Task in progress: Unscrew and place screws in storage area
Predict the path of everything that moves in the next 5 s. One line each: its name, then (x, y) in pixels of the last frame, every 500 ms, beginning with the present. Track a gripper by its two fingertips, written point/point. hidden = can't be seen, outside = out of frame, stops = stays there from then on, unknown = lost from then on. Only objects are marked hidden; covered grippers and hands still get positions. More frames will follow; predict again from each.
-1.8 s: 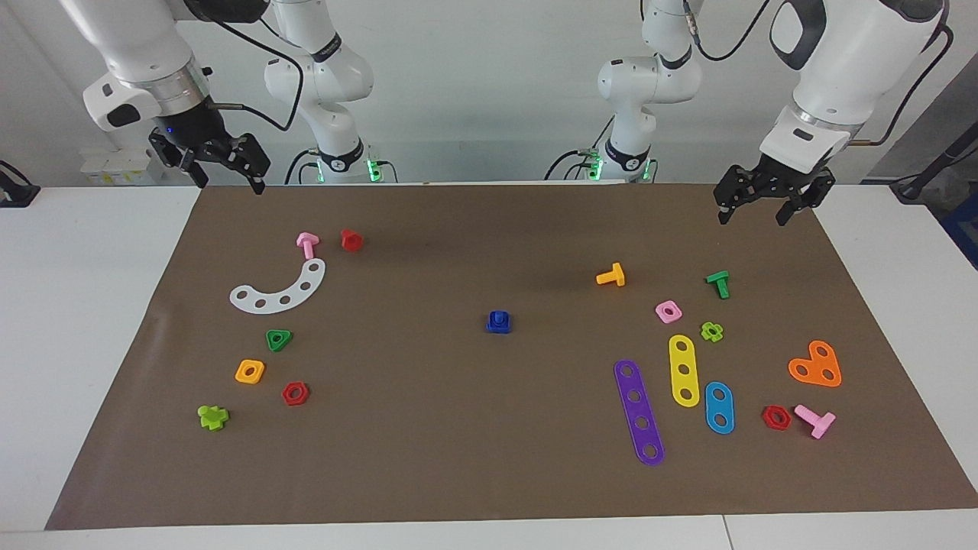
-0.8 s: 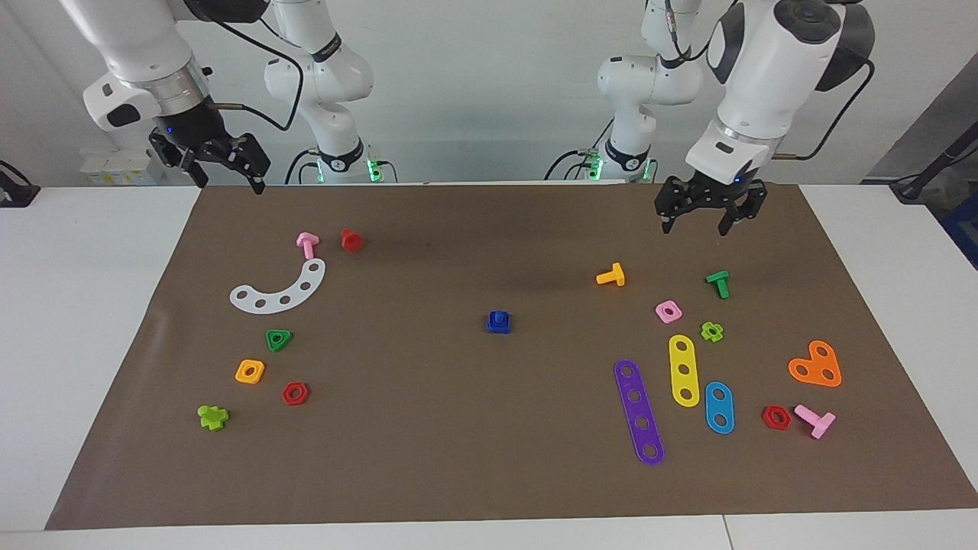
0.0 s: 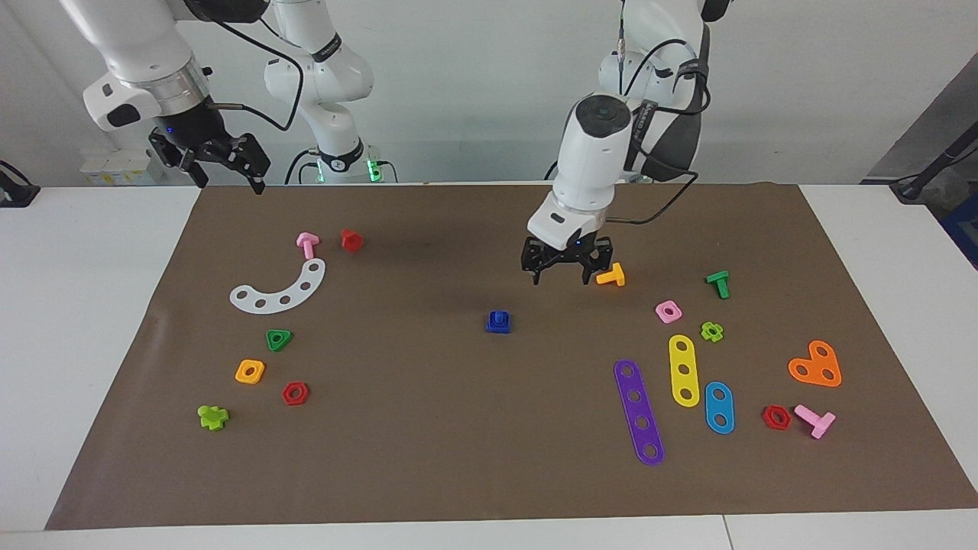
robot's left gripper: (539, 281)/(585, 281) (485, 314)/(527, 316) (486, 325)/(524, 327) (484, 326)/(520, 329) (481, 323)/(514, 326) (483, 322)/(514, 325) (487, 323)/(514, 326) stops

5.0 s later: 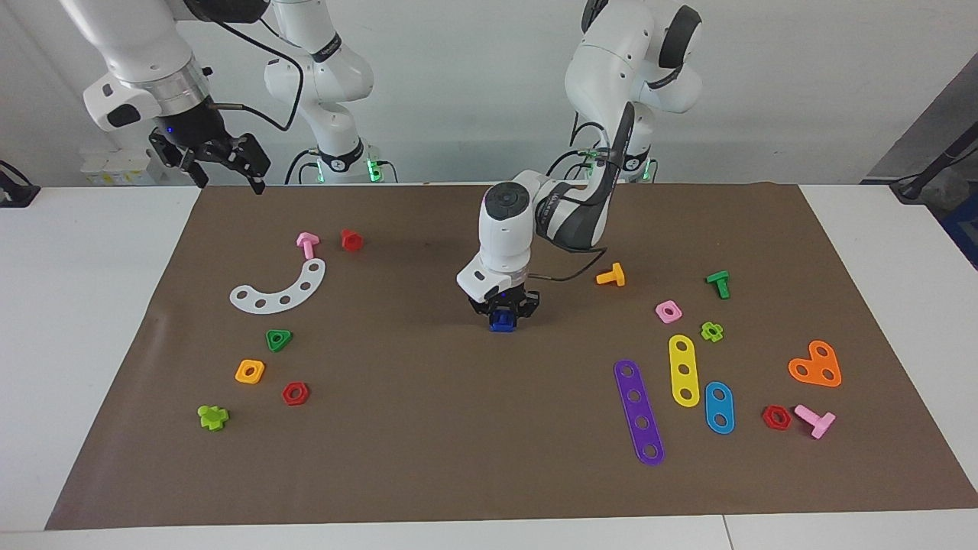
blue square nut: (503, 315) (505, 312) (506, 307) (528, 314) (575, 328) (615, 333) stops
robot's left gripper: (492, 322)/(513, 323) (496, 321)/(516, 321) (494, 312)/(515, 312) (507, 313)/(529, 313) (570, 333)/(592, 337) (611, 335)/(632, 340) (616, 325)/(639, 331) (638, 319)/(682, 328) (710, 286)/(758, 291) (732, 233)/(782, 238) (733, 212)/(783, 214)
robot's right gripper: (206, 184)/(259, 190) (206, 184)/(259, 190) (206, 184)/(259, 190) (206, 184)/(259, 190) (206, 184)/(259, 190) (263, 218)/(316, 220) (418, 275)/(466, 277) (467, 298)/(512, 297) (491, 312)/(518, 311) stops

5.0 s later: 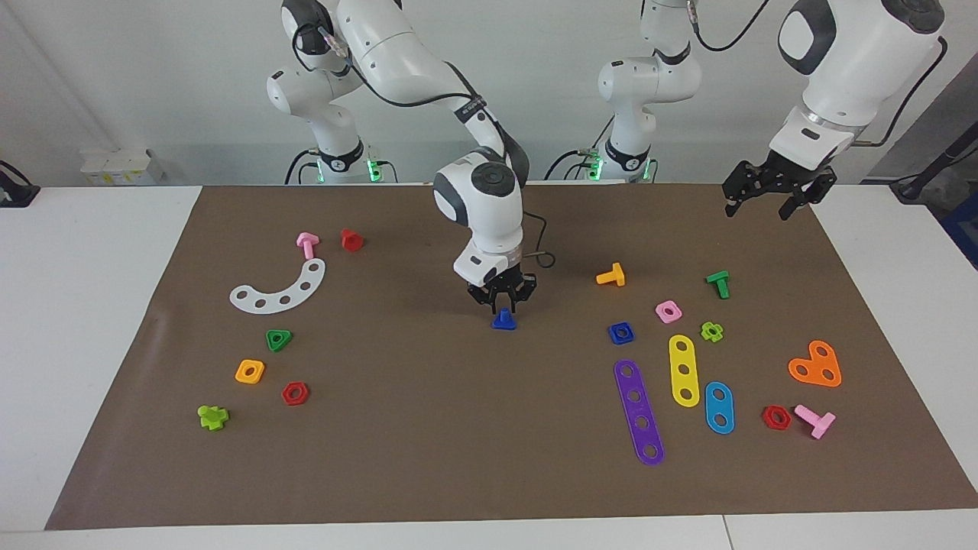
blue triangular-head screw: (504, 319) (503, 326) (504, 327) (504, 328) (506, 329) (500, 329) (405, 322) (332, 318) (311, 322) stops
robot's left gripper: (733, 212)/(784, 214) (732, 211)/(782, 213) (733, 211)/(783, 213) (737, 209)/(787, 211) (749, 206)/(802, 206) (764, 219)/(818, 219) (752, 226)/(804, 227) (749, 223)/(801, 224) (747, 224)/(799, 224) (740, 220)/(791, 222) (740, 220)/(791, 221)
robot's right gripper: (494, 312)/(512, 310) (503, 311)/(503, 311) (502, 314)/(511, 313) (497, 324)/(514, 322) (501, 326)/(511, 325) (502, 326)/(511, 325) (422, 317)/(432, 317) (312, 308)/(321, 309) (308, 314)/(317, 315) (300, 323)/(328, 325) (239, 277)/(287, 281)

